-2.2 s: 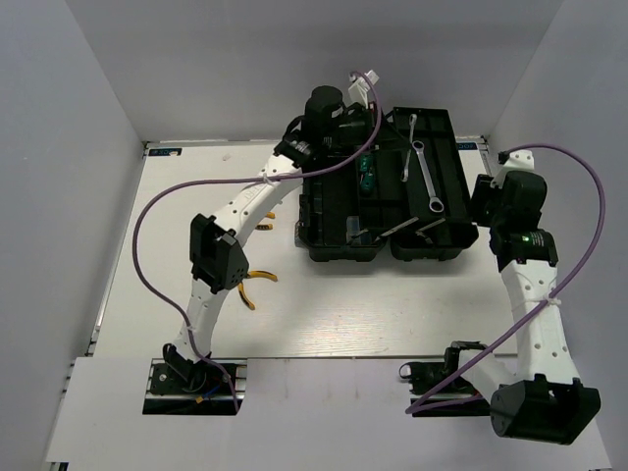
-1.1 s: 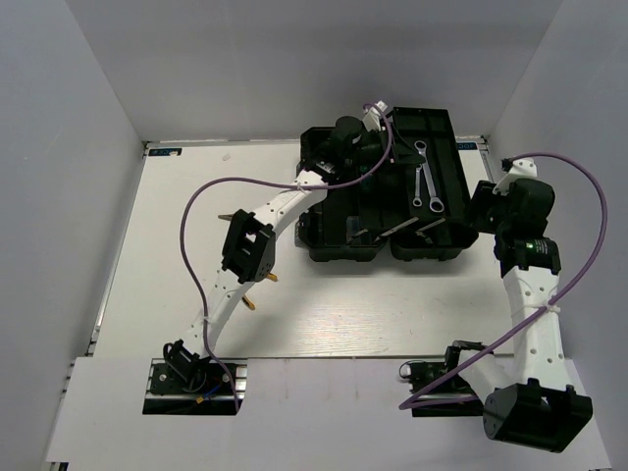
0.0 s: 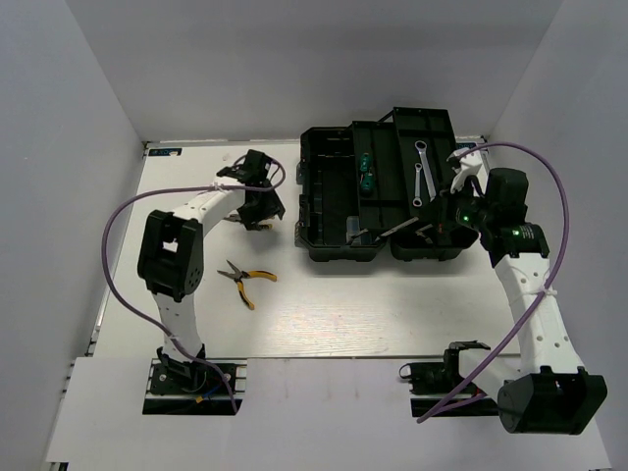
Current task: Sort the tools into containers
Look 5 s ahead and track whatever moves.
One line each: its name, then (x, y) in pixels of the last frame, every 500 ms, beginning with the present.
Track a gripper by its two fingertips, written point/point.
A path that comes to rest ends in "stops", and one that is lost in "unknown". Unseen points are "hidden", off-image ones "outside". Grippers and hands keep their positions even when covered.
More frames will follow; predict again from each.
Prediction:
yellow-handled needle-nose pliers: (249, 220) (249, 220) (249, 220) (251, 220) (297, 184) (331, 186) (336, 211) hidden (329, 216) stops
yellow-handled spring pliers: (246, 283) (246, 283) (246, 283) (246, 283) (246, 283) (246, 283) (246, 283) (246, 283) (247, 280) (248, 267) (280, 217)
robot's left gripper: (259, 228)/(279, 217) (252, 229)/(271, 217) (246, 233)/(264, 221) (251, 230)/(252, 229) (275, 182)/(277, 182) (326, 193)/(337, 194) (271, 164)/(302, 162) (157, 256)/(191, 234) (152, 261)/(185, 239) (158, 256)/(192, 237) (167, 250)/(201, 235)
robot's right gripper: (420, 210)/(421, 210) (420, 214)/(421, 213) (419, 214)/(421, 213) (417, 214)/(423, 212) (407, 221)/(416, 216) (377, 231)/(380, 227) (315, 263)/(319, 247) (257, 270)/(266, 248) (259, 277)/(264, 264) (264, 271)/(265, 269) (289, 196)/(290, 194)

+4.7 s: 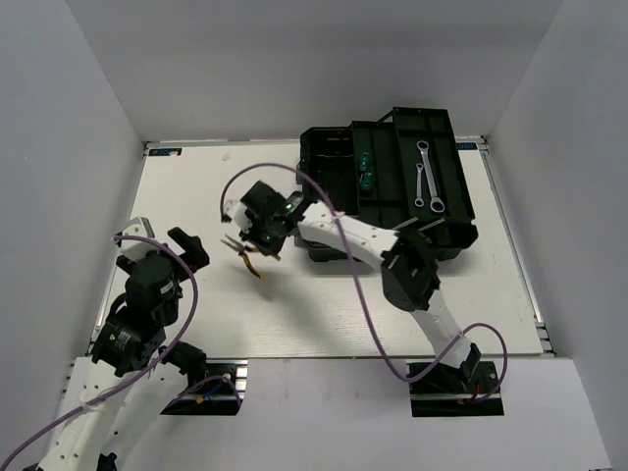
yellow-handled spring pliers: (250, 254) (298, 195) (326, 203) (335, 209) stops
robot's left gripper: (162, 254)/(196, 236) (169, 249)/(204, 234) (234, 253)/(267, 248) (270, 240)/(299, 239) (273, 221)/(302, 223) (289, 208)/(315, 211) (295, 211)/(321, 213) (295, 211)/(321, 213) (298, 212)/(322, 214) (303, 213)/(323, 215) (303, 214)/(322, 215)
robot's right gripper: (266, 253)/(267, 250) (314, 187)/(316, 185) (336, 199)/(349, 185) (360, 168)/(360, 168) (486, 176)/(511, 179) (466, 210)/(489, 218) (454, 214)/(469, 220) (458, 190)/(472, 196) (455, 197)/(464, 200) (460, 195)/(469, 197) (463, 181)/(473, 181)

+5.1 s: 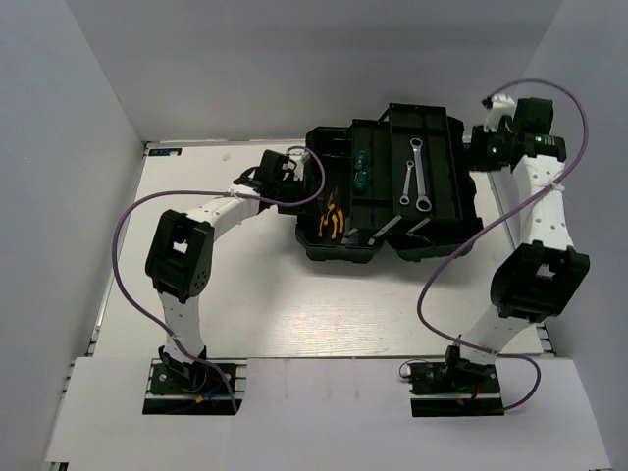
small silver wrench: (407, 184) (408, 184) (408, 184) (408, 184) (406, 183) (387, 179) (366, 180) (351, 184) (341, 193) hidden hidden
large silver wrench: (420, 175) (421, 175) (421, 175) (421, 175) (419, 174) (401, 171) (380, 172) (364, 177) hidden hidden hidden
black toolbox: (390, 185) (390, 185) (390, 185) (390, 185) (389, 185) (387, 182) (379, 179) (364, 176) (357, 178) (359, 182) (354, 192)
green stubby screwdrivers: (361, 172) (361, 172) (361, 172) (361, 172) (360, 172) (352, 171) (343, 171) (335, 173) hidden hidden hidden
robot's left gripper: (303, 213)/(321, 214) (303, 212)/(321, 214) (303, 212)/(321, 214) (303, 213)/(321, 214) (304, 212)/(322, 214) (304, 212)/(322, 213) (304, 212)/(322, 213) (303, 211)/(320, 212) (280, 183)/(305, 182) (232, 198)/(262, 191) (224, 214)/(254, 206)
robot's right gripper: (463, 163)/(467, 163) (453, 132)/(462, 130) (473, 167)/(495, 165) (455, 189)/(473, 189) (461, 189)/(470, 189) (452, 165)/(460, 164) (414, 145)/(422, 140) (364, 142)/(369, 137) (343, 150)/(348, 145) (327, 165)/(332, 160) (313, 208)/(316, 203)

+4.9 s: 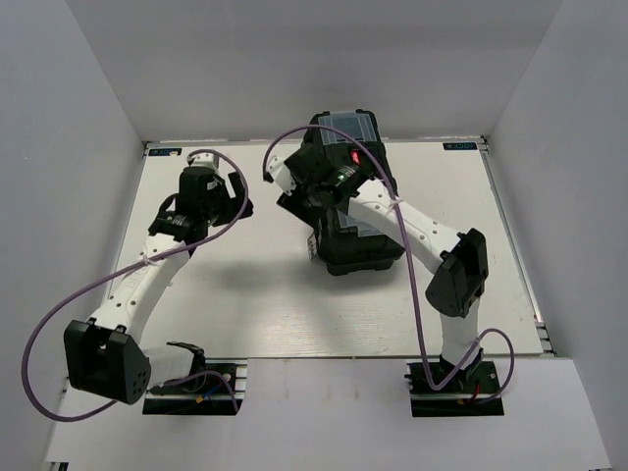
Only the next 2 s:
robot's left gripper: (221, 212)/(251, 204) (246, 214)/(262, 211) (244, 222)/(271, 219) (240, 222)/(270, 222) (240, 223)/(269, 225)
robot's right gripper: (306, 219)/(316, 202) (386, 160)/(386, 160) (417, 215)/(417, 215) (436, 225)/(468, 212) (435, 249)/(470, 239)

